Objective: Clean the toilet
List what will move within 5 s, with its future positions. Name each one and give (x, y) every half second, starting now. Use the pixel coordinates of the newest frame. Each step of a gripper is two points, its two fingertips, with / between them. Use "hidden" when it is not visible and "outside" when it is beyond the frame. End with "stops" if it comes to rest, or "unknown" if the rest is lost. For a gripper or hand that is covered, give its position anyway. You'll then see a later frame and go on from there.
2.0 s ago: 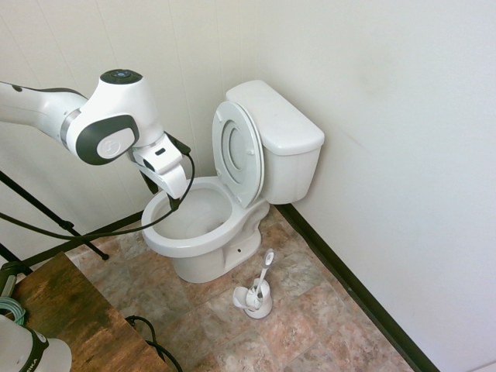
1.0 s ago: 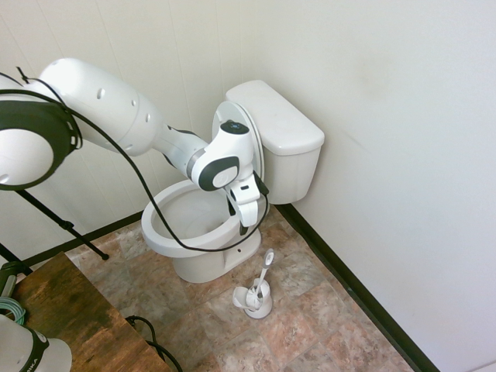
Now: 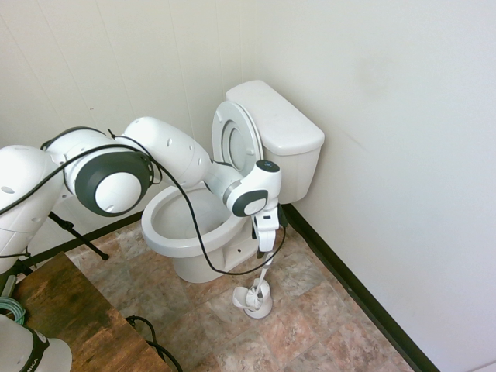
white toilet brush: (260, 282) (260, 282) (260, 282) (260, 282) (259, 281) (257, 281) (255, 279) (251, 270) (245, 255) (227, 224) (205, 194)
robot gripper: (260, 258)/(254, 239) (263, 260)/(259, 242) (266, 262)/(263, 245) (269, 263)/(267, 249) (267, 263)/(265, 252) (264, 263)/(262, 253) (260, 261)/(258, 252) (252, 246)/(249, 238) (242, 226)/(239, 218) (221, 195)/(219, 188) (198, 167)/(195, 161)

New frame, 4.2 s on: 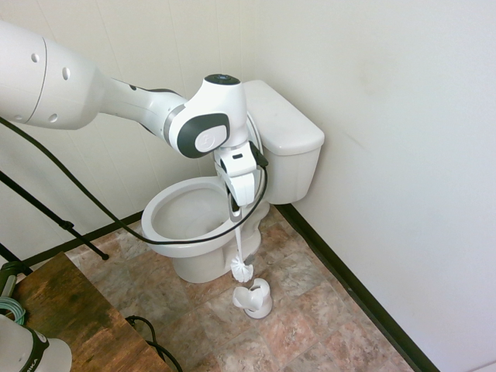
white toilet brush: (239, 243) (218, 212) (196, 182) (199, 184) (205, 191) (202, 191) (195, 194) (179, 207) (197, 210) (216, 202) (211, 191)
robot gripper: (236, 212)/(233, 204) (212, 184)/(209, 177) (188, 156)/(185, 151) (191, 160)/(188, 155) (196, 168)/(193, 163) (192, 168)/(189, 163) (183, 170)/(180, 165) (169, 181)/(166, 175) (189, 186)/(186, 181) (208, 178)/(205, 173) (201, 164)/(198, 159)

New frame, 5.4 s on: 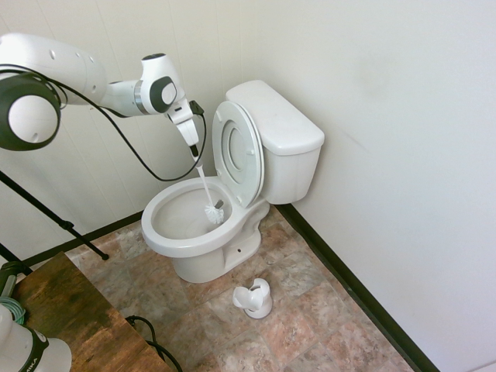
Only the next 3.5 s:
white toilet brush: (206, 187) (225, 200) (243, 214) (249, 227) (248, 239) (243, 259) (245, 268) (247, 271)
robot gripper: (196, 157)/(193, 151) (216, 167)/(213, 160) (237, 177)/(234, 170) (244, 191)/(242, 184) (243, 208)/(241, 202) (239, 232)/(237, 225) (242, 245)/(240, 238) (245, 250)/(243, 243)

